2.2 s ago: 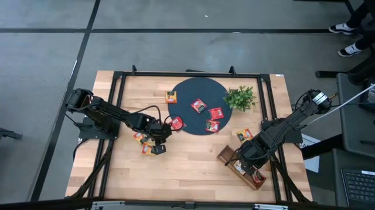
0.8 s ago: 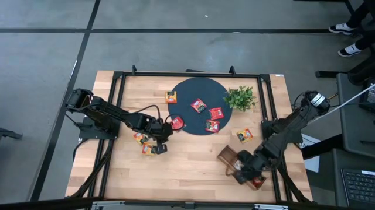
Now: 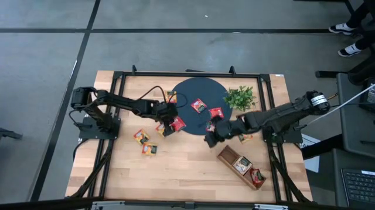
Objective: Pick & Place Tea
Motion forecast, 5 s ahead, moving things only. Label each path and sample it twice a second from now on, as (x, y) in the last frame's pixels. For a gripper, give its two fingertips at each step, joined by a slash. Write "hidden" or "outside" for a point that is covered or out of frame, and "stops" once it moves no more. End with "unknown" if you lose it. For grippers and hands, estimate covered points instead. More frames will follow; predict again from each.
red tea bag: (178, 124) (179, 124) (181, 124) (182, 125) (182, 125) (183, 126) (180, 122) (176, 117) (174, 111) (175, 104) (175, 98)
robot's left gripper: (174, 122)/(174, 122) (174, 123)/(174, 123) (177, 126)/(177, 126) (179, 126)/(179, 126) (179, 126)/(179, 126) (180, 127)/(181, 127) (176, 124)/(176, 124) (169, 114)/(169, 114) (167, 113)/(169, 113) (167, 106)/(171, 104) (171, 100)/(174, 98)
robot's right gripper: (204, 141)/(205, 140) (200, 125)/(202, 123) (190, 126)/(192, 125) (189, 130)/(192, 129) (188, 129)/(190, 128) (189, 127)/(189, 127) (187, 128)/(187, 128) (183, 124)/(183, 124) (180, 110)/(180, 110) (177, 105)/(177, 105) (177, 105)/(177, 105)

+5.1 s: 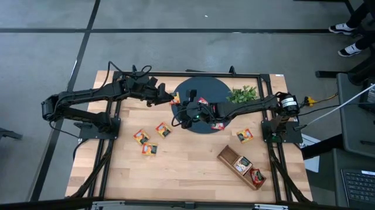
red tea bag: (175, 97) (175, 98) (175, 100) (175, 103) (173, 101) (170, 91) (169, 85) (169, 85) (171, 99) (180, 121) (216, 155)
robot's left gripper: (171, 101)/(174, 98) (171, 99)/(173, 98) (172, 99)/(172, 99) (170, 102)/(170, 102) (171, 102)/(171, 102) (165, 92)/(165, 92) (162, 86)/(162, 86) (163, 86)/(163, 86) (163, 90)/(163, 90) (163, 105)/(162, 105) (163, 108)/(163, 108)
robot's right gripper: (176, 105)/(176, 105) (176, 104)/(176, 104) (175, 105)/(176, 103) (175, 115)/(176, 110) (179, 118)/(181, 114) (174, 106)/(176, 103) (170, 95)/(172, 93) (171, 91)/(171, 91) (170, 97)/(170, 97) (185, 126)/(185, 126) (233, 163)/(233, 163)

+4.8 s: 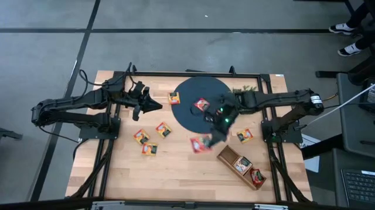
red tea bag: (201, 144) (238, 171) (255, 180) (257, 180) (255, 179) stops
robot's left gripper: (162, 107)/(162, 107) (165, 112)/(165, 112) (168, 119)/(168, 119) (168, 119)/(168, 120) (169, 117)/(169, 117) (169, 117)/(169, 117) (169, 117)/(169, 117) (169, 117)/(169, 117) (172, 115)/(172, 115) (182, 113)/(182, 113) (195, 103)/(195, 103)
robot's right gripper: (209, 148)/(209, 148) (252, 176)/(252, 176) (262, 184)/(262, 184) (265, 185)/(265, 185) (262, 185)/(262, 185) (262, 183)/(263, 183) (259, 184)/(263, 183) (223, 169)/(226, 168) (205, 135)/(208, 135) (202, 116)/(205, 116) (205, 110)/(208, 109)

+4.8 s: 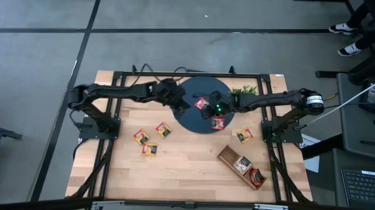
red tea bag: (202, 104) (202, 104) (203, 104) (203, 104) (203, 104) (200, 110) (199, 115) (200, 116) stops
red tea bag: hidden (220, 111) (221, 111) (221, 110) (221, 111) (218, 117) (216, 123) (217, 125) stops
red tea bag: (218, 124) (218, 124) (219, 123) (219, 123) (219, 124) (215, 130) (213, 135) (213, 137) stops
yellow tea bag: hidden (174, 98) hidden hidden hidden (172, 103) (171, 106) (171, 108) (172, 109) (171, 110) (171, 112)
round dark blue placemat: (203, 105) (203, 105) (204, 105) (204, 104) (204, 105) (202, 110) (200, 115) (200, 116) stops
robot's left gripper: (190, 107)/(190, 107) (197, 102)/(197, 102) (200, 106)/(200, 106) (198, 107)/(198, 107) (198, 109)/(198, 109) (193, 115)/(193, 115) (191, 120)/(191, 120) (192, 122)/(192, 122) stops
robot's right gripper: (203, 112)/(206, 111) (209, 107)/(212, 106) (210, 106)/(213, 104) (210, 107)/(213, 105) (208, 109)/(210, 109) (208, 110)/(211, 109) (207, 116)/(209, 116) (207, 119)/(210, 118) (205, 119)/(208, 119) stops

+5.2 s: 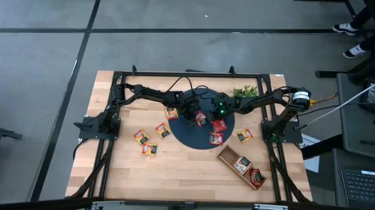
red tea bag: (201, 118) (199, 118) (193, 114) (185, 109) (184, 108) (183, 107) (180, 95) (178, 70) (175, 55) (173, 55) (172, 57)
robot's left gripper: (194, 123)/(194, 124) (191, 120)/(191, 120) (186, 108)/(187, 109) (185, 102)/(185, 107) (184, 102)/(184, 106) (182, 105)/(182, 106) (177, 94)/(177, 95) (177, 69)/(177, 69) (171, 54)/(171, 54) (169, 56)/(169, 56) (169, 58)/(169, 58)
robot's right gripper: (205, 120)/(206, 120) (205, 119)/(205, 119) (198, 116)/(198, 116) (191, 108)/(191, 108) (190, 107)/(190, 107) (189, 107)/(190, 106) (190, 110)/(192, 108) (178, 89)/(179, 86) (176, 73)/(176, 69) (179, 61)/(180, 57) (180, 59)/(181, 55)

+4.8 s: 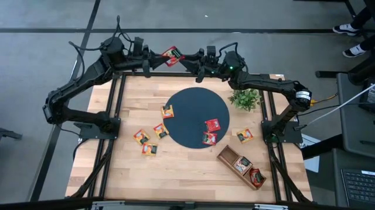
red tea bag: (172, 56) (172, 58) (176, 69) (194, 100) (217, 134) (241, 168) (253, 180) (253, 176) stops
robot's left gripper: (169, 57)/(169, 58) (170, 59)/(170, 59) (170, 67)/(170, 68) (172, 74)/(172, 77) (171, 77)/(171, 80) (171, 86)/(170, 90) stops
robot's right gripper: (180, 59)/(180, 56) (180, 59)/(180, 58) (181, 69)/(181, 69) (201, 95)/(201, 95) (224, 139)/(224, 139) (246, 164)/(246, 164) (254, 177)/(255, 177) (261, 167)/(261, 167) (258, 168)/(259, 168) (257, 168)/(260, 168) (237, 163)/(242, 163)

